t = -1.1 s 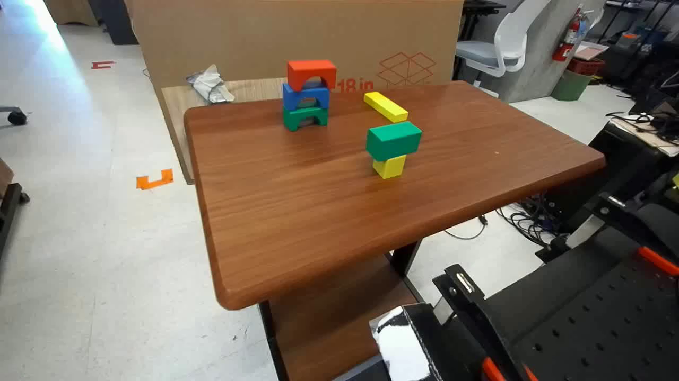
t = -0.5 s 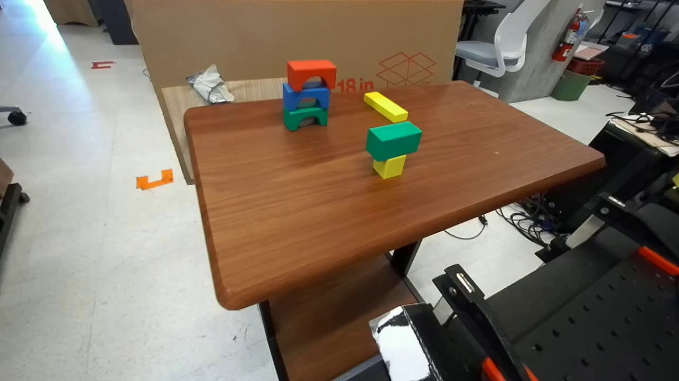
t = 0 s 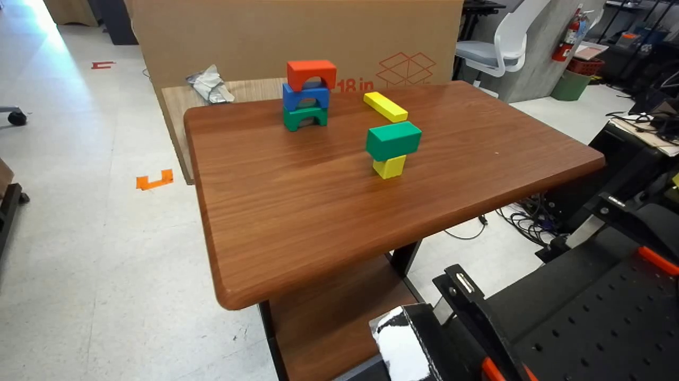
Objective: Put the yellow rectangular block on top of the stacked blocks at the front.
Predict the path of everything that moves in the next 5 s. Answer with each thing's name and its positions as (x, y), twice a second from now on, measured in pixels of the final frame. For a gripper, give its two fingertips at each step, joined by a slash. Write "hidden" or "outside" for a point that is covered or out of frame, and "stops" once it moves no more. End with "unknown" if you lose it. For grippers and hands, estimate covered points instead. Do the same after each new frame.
long yellow rectangular block: (386, 107) (386, 107) (386, 107) (386, 107) (386, 107) (386, 107) (386, 107) (386, 107) (384, 107) (396, 96) (419, 87)
gripper: outside outside (546, 11)/(510, 15) (469, 40)/(432, 46) (435, 55)/(398, 60) (415, 78)/(376, 84) (406, 95)/(368, 101) (398, 109)/(372, 114) (391, 110)/(378, 112) (401, 100)/(387, 102) (428, 88)/(413, 91)

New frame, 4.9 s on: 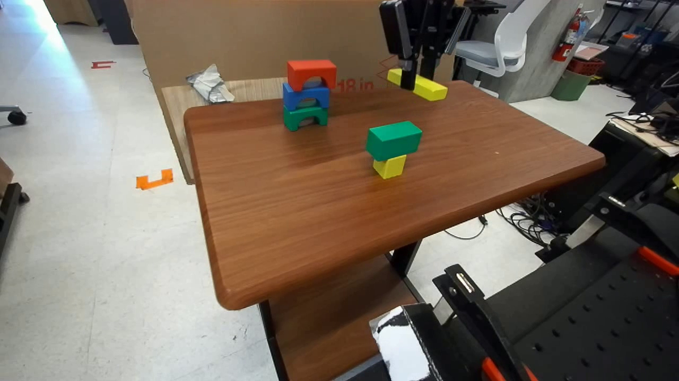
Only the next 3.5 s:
long yellow rectangular block: (417, 85) (422, 94) (405, 112) (397, 122) stops
gripper: (423, 88)/(408, 90) (429, 97)/(413, 100) (413, 114)/(396, 119) (404, 125)/(386, 130) (402, 126)/(384, 131) (415, 123)/(376, 135) (425, 98)/(371, 112) (457, 53)/(403, 63)

